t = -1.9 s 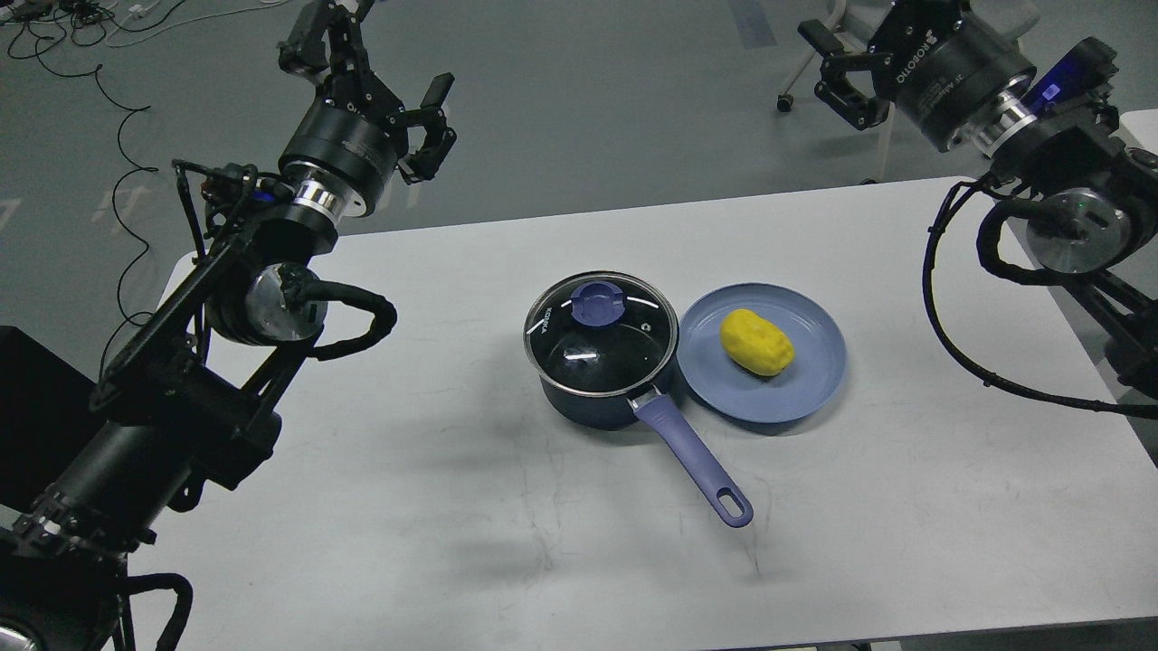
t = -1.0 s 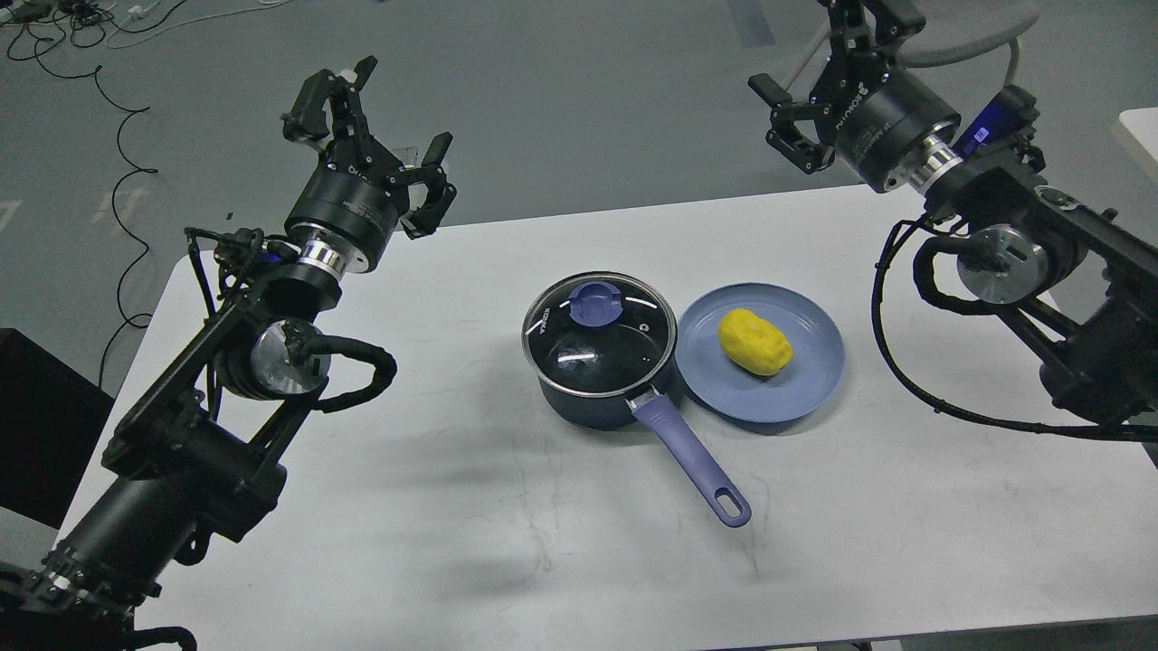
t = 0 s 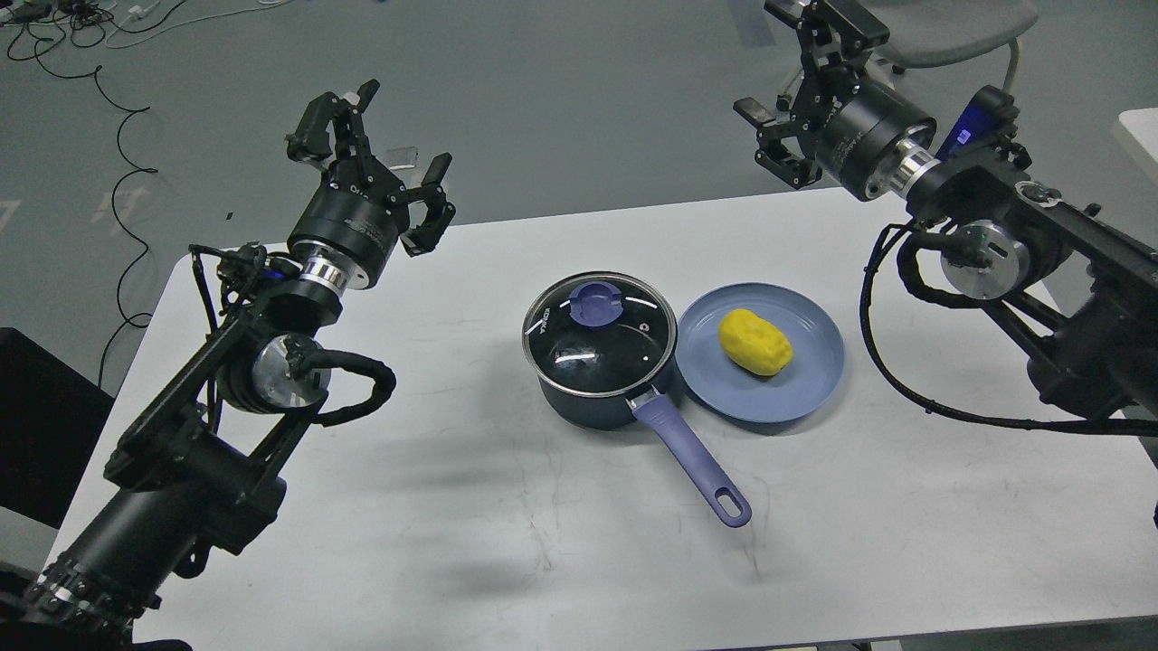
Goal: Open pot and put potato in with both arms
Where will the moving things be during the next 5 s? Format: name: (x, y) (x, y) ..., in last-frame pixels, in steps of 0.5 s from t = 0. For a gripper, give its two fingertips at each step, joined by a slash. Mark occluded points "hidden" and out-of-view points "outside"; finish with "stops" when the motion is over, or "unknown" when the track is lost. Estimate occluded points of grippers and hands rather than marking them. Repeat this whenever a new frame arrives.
robot's left gripper: (369, 81)/(440, 146) (353, 57)/(423, 126) (541, 99)/(499, 119) (696, 258)/(637, 214) (689, 284)/(633, 234) (655, 310)/(601, 262) (644, 326)/(590, 280) (647, 335)/(596, 285) (639, 331)/(592, 285) (630, 324)/(603, 296) (642, 311)/(617, 283)
robot's right gripper: (765, 2)/(733, 96) outside/(746, 75) (854, 17)/(817, 107) (935, 33)/(901, 122) (959, 28)/(923, 117) (957, 33)/(921, 121) (956, 37)/(922, 125) (958, 47)/(924, 134) (961, 58)/(928, 143) (956, 76)/(926, 159) (965, 84)/(935, 166)

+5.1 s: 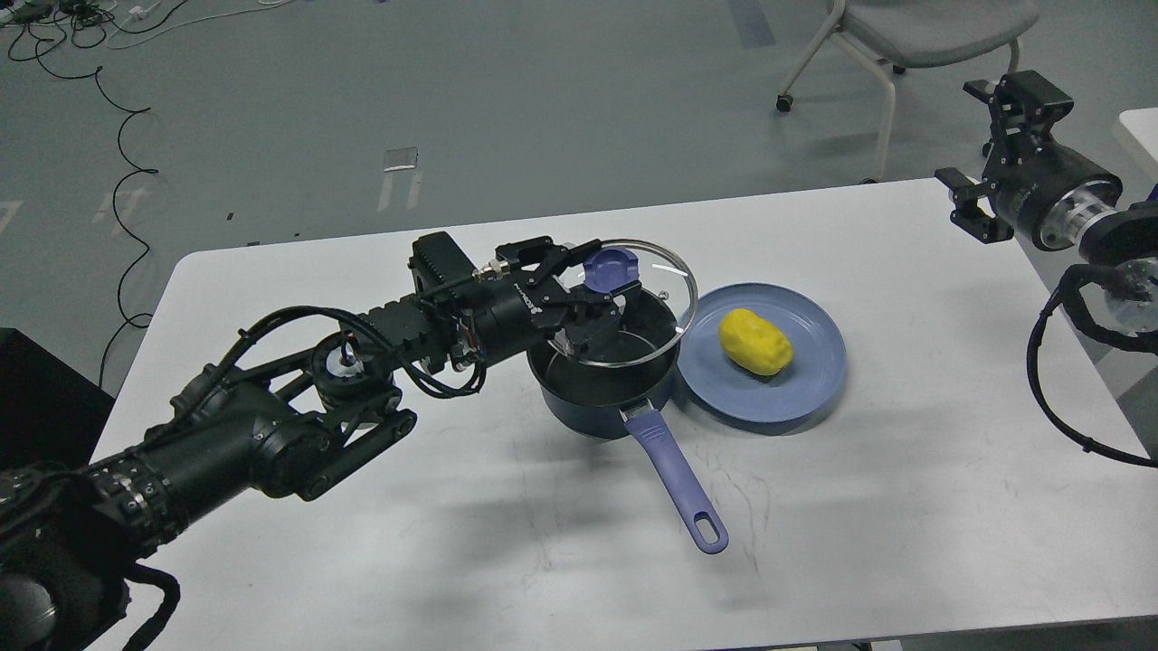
glass lid with blue knob: (621, 302) (485, 259) (409, 384) (380, 413) (372, 411) stops
yellow potato: (756, 342) (756, 342) (756, 342) (756, 342) (756, 342) (756, 342) (756, 342) (756, 342) (744, 324) (647, 266) (618, 312)
robot's left gripper: (643, 288)/(618, 260) (494, 242)/(471, 223) (423, 364)/(401, 348) (396, 402)/(361, 383) (395, 391)/(341, 369) (297, 75)/(266, 109) outside/(329, 59) outside/(324, 66) (286, 2)/(326, 87) stops
robot's right gripper: (966, 84)/(936, 165) (966, 75)/(936, 157) (952, 87)/(925, 168) (953, 78)/(926, 159) (935, 66)/(911, 149) (777, 236)/(829, 245) (755, 342)/(805, 316) (737, 348)/(766, 332) (740, 336)/(746, 332) (643, 276)/(649, 271) (607, 340)/(646, 297)

